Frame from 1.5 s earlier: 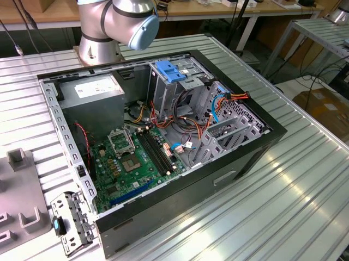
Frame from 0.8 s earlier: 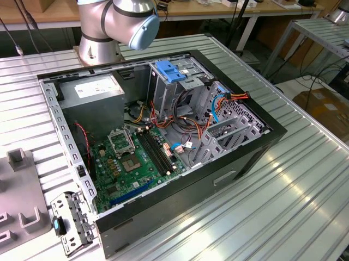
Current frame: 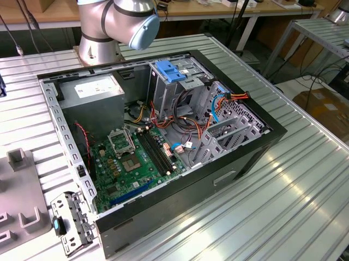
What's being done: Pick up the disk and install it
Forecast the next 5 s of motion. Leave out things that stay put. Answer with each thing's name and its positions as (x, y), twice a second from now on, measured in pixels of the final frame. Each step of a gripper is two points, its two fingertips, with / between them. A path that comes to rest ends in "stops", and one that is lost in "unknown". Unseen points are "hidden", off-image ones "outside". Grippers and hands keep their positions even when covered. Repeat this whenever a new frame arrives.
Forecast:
hard disk in blue caddy: (0, 57) (0, 56) (0, 55) (0, 54) (0, 53) (0, 53) (0, 54) (0, 55) (0, 56) (0, 56) (7, 55)

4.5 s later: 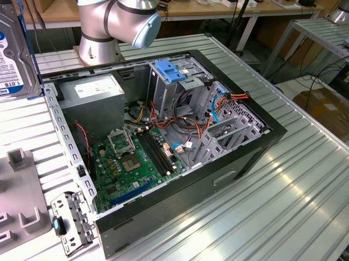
hard disk in blue caddy: (0, 56) (7, 55) (15, 55) (22, 54) (30, 54) (38, 54) (46, 53) (54, 53) (64, 52) (73, 52) (83, 51)
gripper: outside outside outside outside outside (7, 33)/(10, 44) (17, 33)/(20, 43) (28, 32)/(31, 43) (41, 32)/(45, 42) (55, 31)/(59, 41) (60, 34)/(65, 44)

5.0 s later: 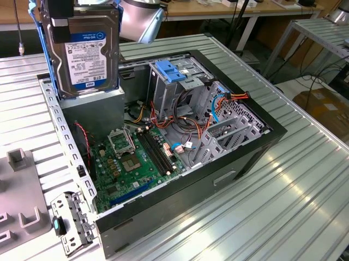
hard disk in blue caddy: (83, 51) (94, 51) (105, 51) (116, 50) (128, 50) (131, 50) (132, 50) (133, 50) (134, 51) (136, 53) (138, 55)
gripper: (60, 34)/(65, 44) (67, 36)/(72, 46) (83, 35)/(89, 45) (99, 34)/(106, 43) (111, 32)/(118, 41) (114, 32)/(120, 41) (114, 32)/(121, 41) (114, 32)/(121, 41) (115, 34)/(122, 43) (118, 37)/(125, 46) (119, 38)/(126, 48)

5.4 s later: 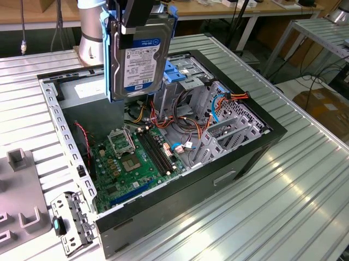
hard disk in blue caddy: (139, 57) (140, 59) (142, 61) (144, 63) (147, 65) (151, 68) (158, 68) (164, 69) (169, 72) (173, 76) (182, 78)
gripper: (120, 39)/(127, 49) (121, 41)/(128, 51) (123, 43)/(130, 53) (124, 44)/(132, 54) (127, 47)/(134, 57) (131, 50)/(138, 61) (141, 50)/(149, 60) (147, 51)/(156, 61) (151, 54)/(159, 64) (155, 59)/(164, 69) (163, 62)/(172, 73)

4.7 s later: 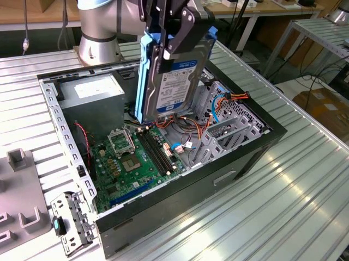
hard disk in blue caddy: (174, 78) (187, 78) (195, 79) (201, 80) (209, 82) (217, 84) (225, 86) (232, 87) (240, 87) (245, 87) (246, 88)
gripper: (157, 61)/(167, 72) (171, 61)/(180, 72) (180, 61)/(190, 71) (184, 63)/(194, 74) (193, 66)/(204, 77) (205, 68)/(216, 79) (214, 71)/(226, 82) (225, 72)/(236, 83) (232, 71)/(244, 81) (238, 71)/(250, 81) (240, 72)/(251, 81)

